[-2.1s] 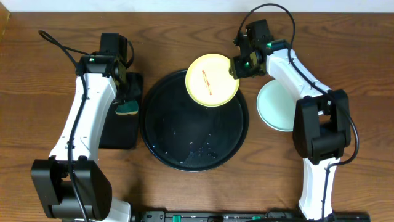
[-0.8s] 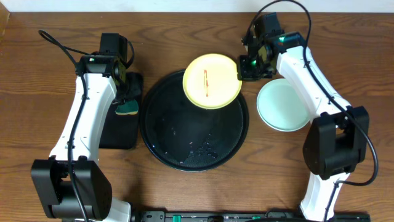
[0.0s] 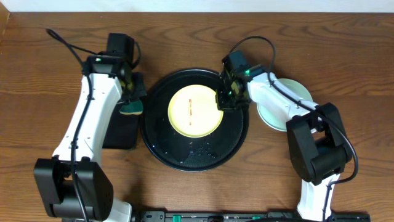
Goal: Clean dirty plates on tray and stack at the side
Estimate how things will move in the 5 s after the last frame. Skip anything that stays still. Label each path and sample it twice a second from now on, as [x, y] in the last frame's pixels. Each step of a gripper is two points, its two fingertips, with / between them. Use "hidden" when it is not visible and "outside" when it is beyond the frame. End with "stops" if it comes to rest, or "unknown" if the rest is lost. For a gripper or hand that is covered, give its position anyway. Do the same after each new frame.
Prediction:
yellow plate: [195, 111] [195, 111] [195, 112] [195, 112] [195, 112] [194, 112] [194, 112] [195, 109] [197, 103] [197, 96] [196, 88]
green and yellow sponge: [132, 99] [154, 96] [173, 98] [186, 111] [196, 111] [189, 109] [187, 109] [180, 102] [150, 89] [128, 80] [128, 80]
robot's left gripper: [128, 96]/[130, 95] [157, 88]/[158, 87] [177, 97]/[178, 97] [181, 111]/[182, 111] [199, 110]/[200, 110] [182, 105]/[183, 105] [186, 113]/[187, 113] [182, 97]/[183, 97] [130, 77]/[132, 76] [126, 77]/[127, 77] [126, 79]/[127, 78]
robot's right gripper: [220, 107]/[222, 107] [220, 112]/[222, 113] [220, 112]/[220, 112] [220, 112]/[220, 112] [220, 111]/[220, 111] [220, 111]/[220, 111] [219, 111]/[219, 111] [219, 111]/[219, 111] [220, 109]/[220, 109] [223, 89]/[223, 89] [216, 88]/[216, 88]

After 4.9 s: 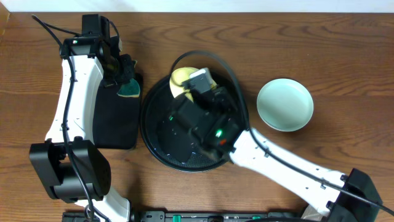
yellow plate: [195, 90] [199, 83] [202, 81] [191, 99] [192, 98] [256, 88] [283, 101] [284, 104] stops
green and yellow sponge: [128, 80] [128, 80] [128, 80] [128, 80] [128, 80] [128, 80] [128, 80] [127, 81] [115, 94] [114, 107] [116, 109]
robot's left gripper: [126, 78]/[127, 78] [126, 79]/[127, 78] [126, 79]/[127, 78] [126, 79]/[127, 78] [126, 79]/[127, 78] [126, 79]/[127, 78] [126, 79]/[127, 78] [124, 79]/[126, 79] [104, 89]/[105, 88] [112, 105]/[114, 104] [106, 108]/[123, 104]
robot's right gripper: [218, 87]/[218, 87] [220, 84]/[220, 84] [222, 82]/[222, 82] [213, 90]/[213, 90] [211, 91]/[211, 91] [286, 91]/[286, 91] [312, 106]/[312, 106] [304, 104]/[322, 109] [278, 80]/[304, 84] [272, 83]/[300, 86] [271, 84]/[302, 87]

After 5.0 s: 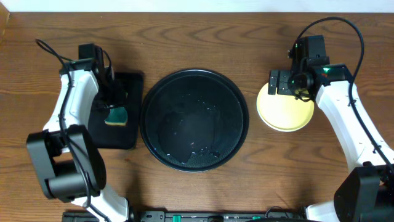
robot's left gripper: [106, 108]/[123, 104] [89, 80]/[114, 74] [89, 80]/[114, 74] [89, 80]/[114, 74] [89, 80]/[114, 74] [89, 80]/[114, 74] [89, 80]/[114, 74] [89, 80]/[114, 74] [84, 81]/[110, 75] [75, 88]/[103, 82] [82, 106]/[113, 103]
robot's right gripper: [271, 84]/[302, 87] [295, 54]/[334, 58] [327, 80]/[375, 86] [331, 92]/[378, 99] [309, 111]/[348, 114] [295, 123]/[329, 124] [293, 125]/[326, 126] stops

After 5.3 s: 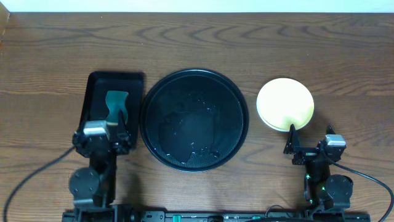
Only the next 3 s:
robot's left gripper: [92, 113]/[120, 111] [100, 123]/[127, 122] [105, 126]/[131, 127] stops

